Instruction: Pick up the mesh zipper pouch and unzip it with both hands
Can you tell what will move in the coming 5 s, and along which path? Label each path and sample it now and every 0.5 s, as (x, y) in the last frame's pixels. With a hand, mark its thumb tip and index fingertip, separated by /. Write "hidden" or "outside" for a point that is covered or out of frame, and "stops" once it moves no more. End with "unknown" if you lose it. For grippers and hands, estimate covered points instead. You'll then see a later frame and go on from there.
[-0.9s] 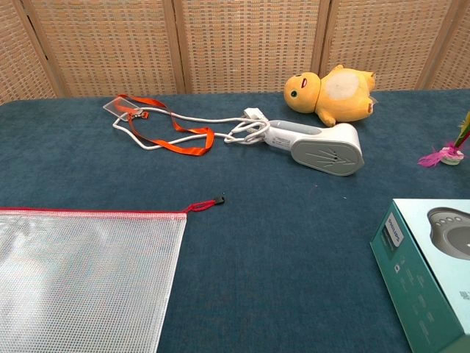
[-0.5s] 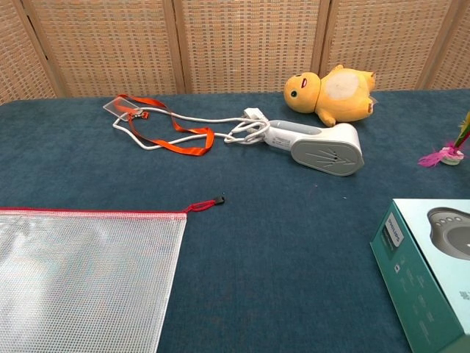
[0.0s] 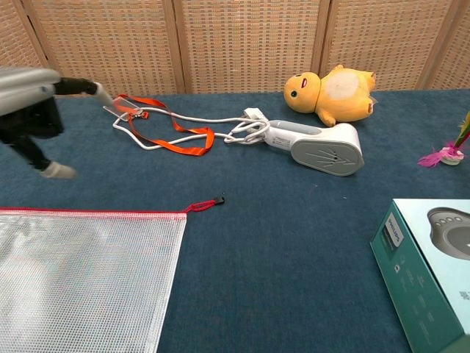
mesh zipper pouch: (53, 288) (53, 288) (53, 288) (53, 288) (53, 288) (53, 288) (56, 287) (87, 270) (128, 250) (169, 228) (182, 224)
left robot hand: (74, 174)/(112, 107) (178, 188)/(191, 171) (195, 203)/(204, 188) (202, 210)/(208, 197) (205, 213)/(209, 201) (206, 209)/(209, 205) (206, 196)/(211, 193) (217, 153)/(221, 150) (230, 117)/(235, 113) (249, 88)/(253, 83) (259, 81)/(263, 75)
right robot hand: outside outside outside outside outside outside outside outside (448, 115)/(430, 90) (337, 140)/(318, 116) (280, 145)/(273, 124)

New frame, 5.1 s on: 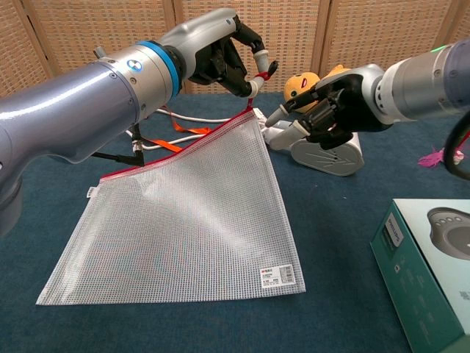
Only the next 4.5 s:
mesh zipper pouch: (183, 224) (184, 223) (185, 223) (190, 217) (199, 209) (211, 202) (228, 185) (235, 155) (248, 126) (257, 133)
left robot hand: (261, 80)/(264, 75) (260, 79)/(264, 74) (260, 83)/(263, 78) (256, 85)/(259, 80) (238, 88)/(241, 83) (213, 94)/(217, 89) (197, 100)/(202, 95) (159, 99)/(164, 94) (106, 91)/(111, 86) (102, 108)/(109, 84)
right robot hand: (272, 145)/(267, 124) (255, 147)/(260, 129) (254, 139)/(259, 126) (258, 133)/(261, 124) (260, 121)/(263, 112) (261, 108)/(264, 100) (268, 84)/(272, 77) (292, 57)/(297, 51) (332, 37)/(337, 33) (339, 43)/(345, 35)

